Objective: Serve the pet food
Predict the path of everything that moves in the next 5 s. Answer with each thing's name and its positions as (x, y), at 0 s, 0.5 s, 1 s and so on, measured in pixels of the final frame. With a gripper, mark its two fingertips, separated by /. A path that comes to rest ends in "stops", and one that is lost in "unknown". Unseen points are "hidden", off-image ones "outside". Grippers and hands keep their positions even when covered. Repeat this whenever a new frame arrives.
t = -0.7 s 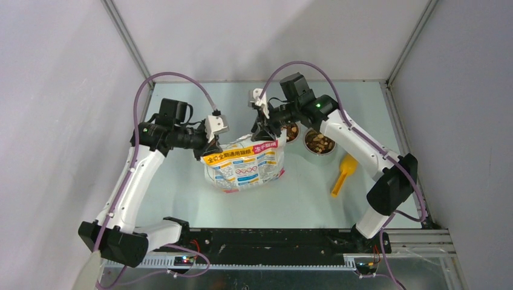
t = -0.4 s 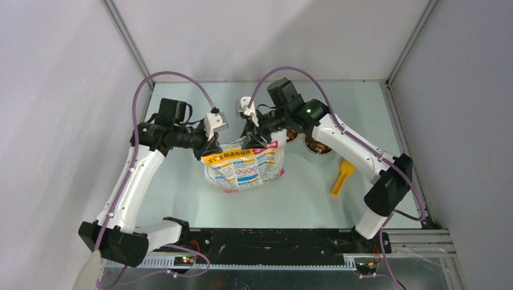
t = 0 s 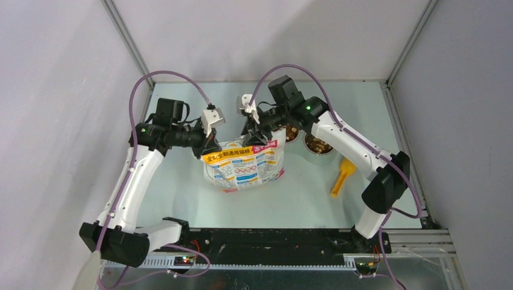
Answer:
robot's left gripper: (221, 149)/(221, 149) (221, 147)/(221, 147) (221, 146)/(221, 146) (220, 146)/(220, 146) (230, 144)/(232, 149) (238, 148)/(238, 148) (234, 142)/(236, 148) (221, 151)/(221, 151) (204, 150)/(204, 151) stops
robot's right gripper: (243, 145)/(242, 136) (262, 135)/(261, 133) (275, 128)/(275, 128) (281, 132)/(281, 125) (266, 147)/(265, 134) (255, 143)/(255, 133) (248, 143)/(248, 143) (249, 143)/(249, 143) (249, 142)/(249, 142) (250, 143)/(249, 141) (235, 152)/(234, 145)

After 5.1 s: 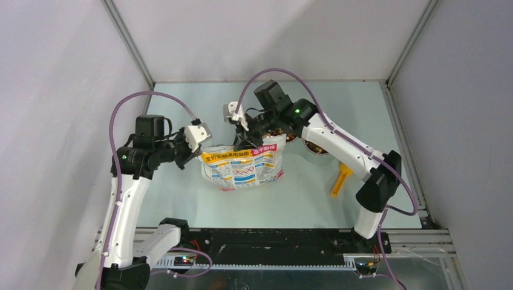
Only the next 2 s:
robot's left gripper: (202, 152)/(202, 152) (203, 149)/(203, 149) (201, 148)/(202, 149) (164, 128)/(185, 136) (136, 107)/(164, 105)
robot's right gripper: (234, 149)/(234, 147) (245, 143)/(245, 142) (284, 135)/(284, 128) (337, 98)/(357, 89) (368, 77)/(396, 79)

